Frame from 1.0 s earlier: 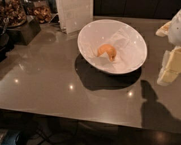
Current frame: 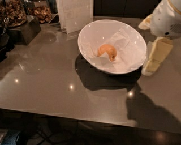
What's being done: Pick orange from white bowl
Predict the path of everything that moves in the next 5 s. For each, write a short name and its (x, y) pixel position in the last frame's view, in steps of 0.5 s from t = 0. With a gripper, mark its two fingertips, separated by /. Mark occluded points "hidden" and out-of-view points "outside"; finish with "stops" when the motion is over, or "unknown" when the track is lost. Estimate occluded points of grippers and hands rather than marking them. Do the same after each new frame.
robot gripper: (146, 74)/(139, 27) (133, 68)/(125, 27) (129, 62)/(122, 23) (125, 55)/(118, 21) (121, 49)/(116, 25) (117, 47)/(114, 29) (114, 50)/(110, 30) (112, 54)/(107, 32) (111, 59)/(106, 40) (111, 61)/(106, 45) (111, 60)/(107, 47)

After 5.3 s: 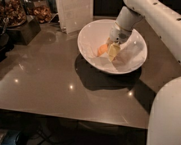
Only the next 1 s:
orange: (107, 53) (113, 43) (120, 33)
robot gripper: (111, 60)/(107, 48) (115, 53)/(113, 37) (120, 46)/(118, 27)

